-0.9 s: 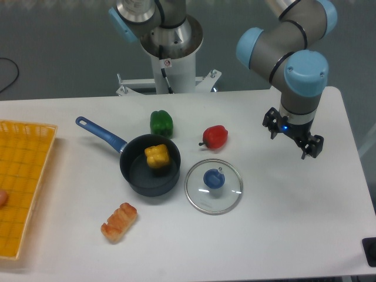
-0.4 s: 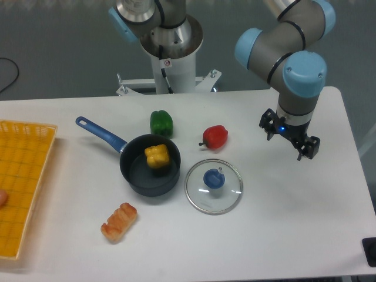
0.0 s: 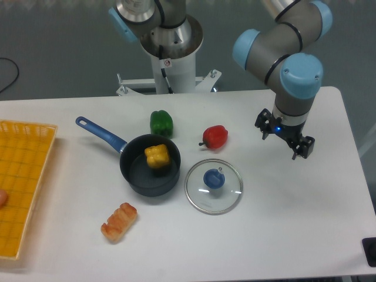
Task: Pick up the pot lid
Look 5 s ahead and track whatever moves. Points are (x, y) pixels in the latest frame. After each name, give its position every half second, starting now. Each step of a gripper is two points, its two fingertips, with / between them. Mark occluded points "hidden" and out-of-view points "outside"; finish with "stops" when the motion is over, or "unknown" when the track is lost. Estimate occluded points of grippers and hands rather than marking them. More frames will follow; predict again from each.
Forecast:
gripper: (296, 158)/(268, 140) (280, 159)/(251, 143) (257, 167)/(226, 158) (240, 183)/(212, 169) (234, 186)/(208, 168) (225, 196)/(203, 175) (218, 195)/(196, 175) (222, 191)/(199, 172) (222, 189)/(200, 170) stops

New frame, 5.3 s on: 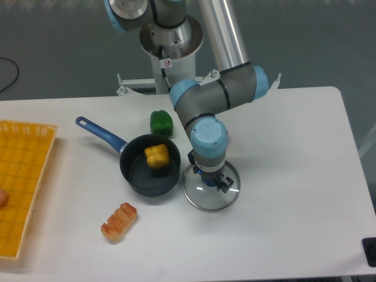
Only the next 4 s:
glass pot lid with blue knob: (211, 184) (212, 184) (212, 185) (213, 185) (215, 187) (221, 191) stops
gripper: (219, 188)/(201, 172) (220, 189)/(203, 174) (223, 187)/(205, 171) (221, 186)/(206, 173) (222, 187)/(208, 175) (229, 192)/(214, 180) (233, 192)/(218, 180) stops

